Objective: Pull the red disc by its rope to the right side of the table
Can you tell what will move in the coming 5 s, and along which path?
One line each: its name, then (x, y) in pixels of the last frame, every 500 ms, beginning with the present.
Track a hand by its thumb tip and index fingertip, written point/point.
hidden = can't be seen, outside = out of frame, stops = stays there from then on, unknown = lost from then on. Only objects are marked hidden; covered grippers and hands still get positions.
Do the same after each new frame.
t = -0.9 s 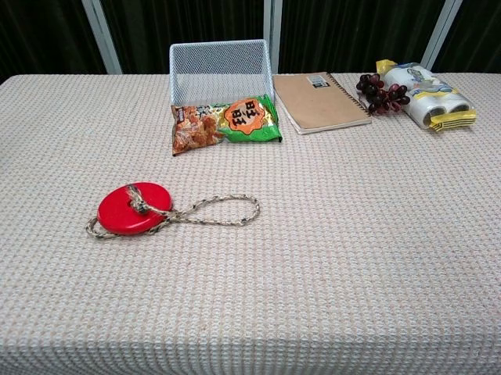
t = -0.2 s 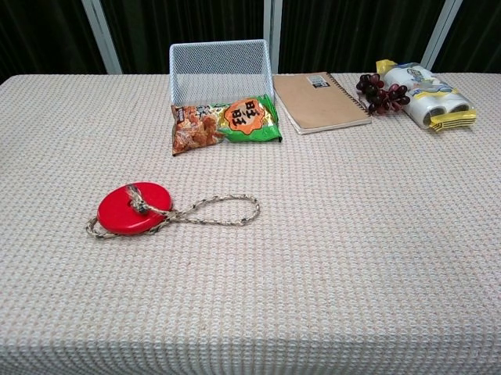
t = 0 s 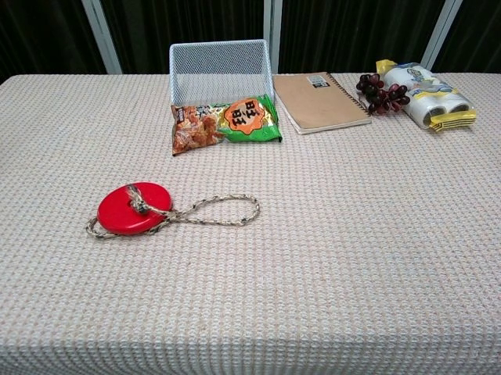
red disc with rope: (135, 208) (135, 208) (135, 208) (135, 208) (135, 208) (135, 208) (147, 207) (230, 200) (446, 188) (499, 183) (499, 182)
five-fingered robot hand: outside (350, 188)/(289, 108) (277, 229)/(212, 177) (282, 237)/(220, 189) (278, 232)/(222, 189) (275, 216)/(241, 201) (318, 173)/(305, 183) (407, 131)/(399, 145) outside outside outside

